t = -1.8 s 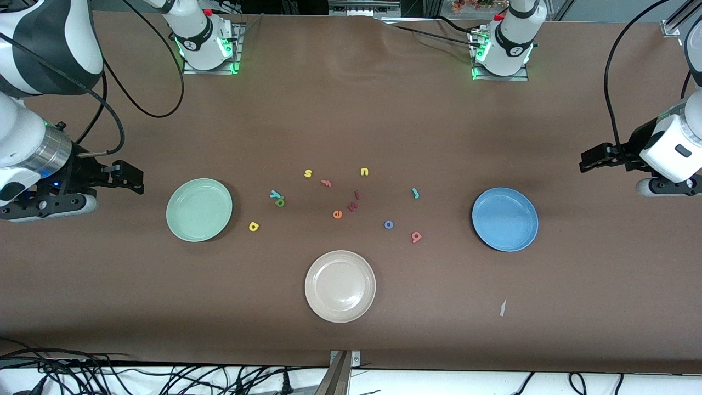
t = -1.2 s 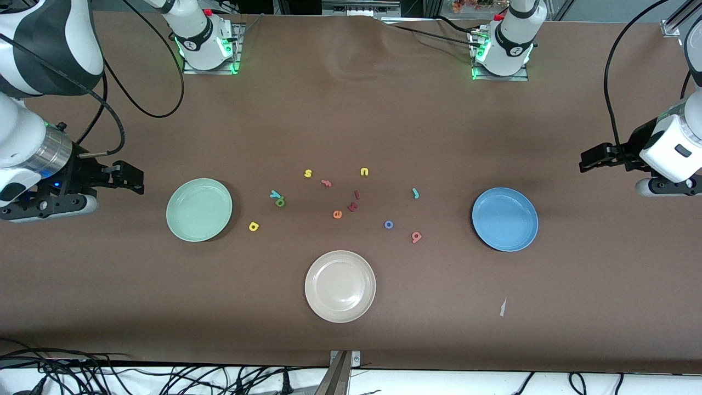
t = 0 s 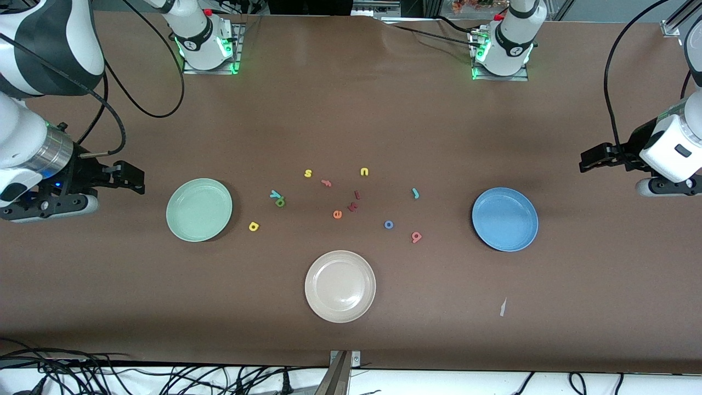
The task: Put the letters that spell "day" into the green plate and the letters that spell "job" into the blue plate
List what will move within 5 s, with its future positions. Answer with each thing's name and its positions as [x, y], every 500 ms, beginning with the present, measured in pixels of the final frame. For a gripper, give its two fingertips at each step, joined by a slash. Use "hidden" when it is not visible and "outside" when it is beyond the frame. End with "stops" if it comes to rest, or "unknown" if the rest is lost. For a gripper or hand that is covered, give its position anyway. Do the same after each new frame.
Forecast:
robot's left gripper: [582, 168]/[624, 166] [582, 168]/[624, 166] [578, 168]/[620, 167] [505, 190]/[541, 188] [445, 203]/[475, 195] [418, 199]/[445, 189] [409, 199]/[433, 189] [405, 197]/[427, 189] [411, 195]/[416, 193] [434, 204]/[438, 203] [488, 219]/[494, 218]
robot's right gripper: [99, 196]/[142, 190] [104, 198]/[147, 191] [122, 201]/[163, 194] [151, 208]/[190, 200] [188, 224]/[222, 218] [240, 213]/[270, 207] [260, 208]/[289, 202] [266, 203]/[293, 196] [271, 202]/[297, 194] [276, 205]/[294, 199] [279, 205]/[288, 203]

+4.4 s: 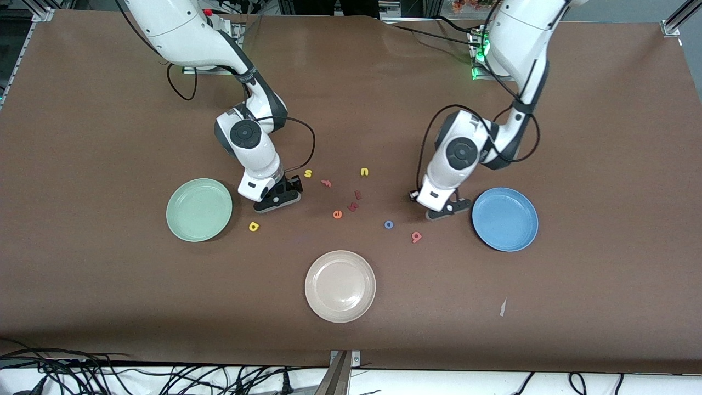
yellow letter a: [253, 226] [253, 226] [253, 226] [253, 226] [253, 226] [253, 226] [253, 226] [253, 226] [256, 226] hidden [216, 219]
robot's left gripper: [420, 199]/[424, 198] [479, 217]/[484, 216] [489, 222]/[510, 222] [448, 228]/[479, 231] [412, 232]/[439, 247] [400, 227]/[423, 243] [406, 228]/[427, 245] [413, 235]/[420, 241] [451, 242]/[459, 246] [500, 230]/[510, 232] [470, 224]/[498, 222]
robot's right gripper: [274, 205]/[295, 198] [279, 205]/[289, 202] [255, 212]/[264, 208] [199, 214]/[210, 210] [211, 213]/[234, 205] [242, 221]/[263, 215] [245, 225]/[265, 220] [249, 227]/[265, 222] [253, 226]/[262, 224] [242, 226]/[251, 223] [201, 214]/[215, 210]

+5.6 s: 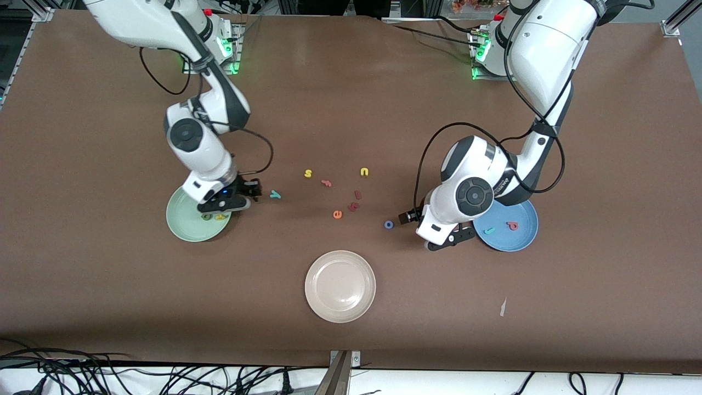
teal letter y: [274, 194] [274, 194] [274, 194] hidden hidden hidden hidden hidden [212, 211] stops
blue letter o: [388, 224] hidden hidden hidden hidden hidden hidden hidden [502, 223] stops
robot's left gripper: [406, 217]/[434, 208] [384, 231]/[409, 219] [377, 227]/[403, 217] [380, 225]/[399, 217] [384, 223]/[393, 219] [391, 226]/[399, 223] [443, 227]/[452, 226] [492, 216]/[501, 217] [500, 215]/[525, 220] [531, 207]/[571, 213] [562, 190]/[607, 194]
robot's right gripper: [232, 202]/[254, 199] [265, 194]/[285, 195] [268, 195]/[286, 197] [270, 195]/[284, 196] [271, 196]/[283, 196] [242, 204]/[254, 204] [195, 213]/[215, 210] [181, 213]/[214, 210] [153, 205]/[191, 202] [116, 172]/[158, 171] [94, 147]/[138, 147]

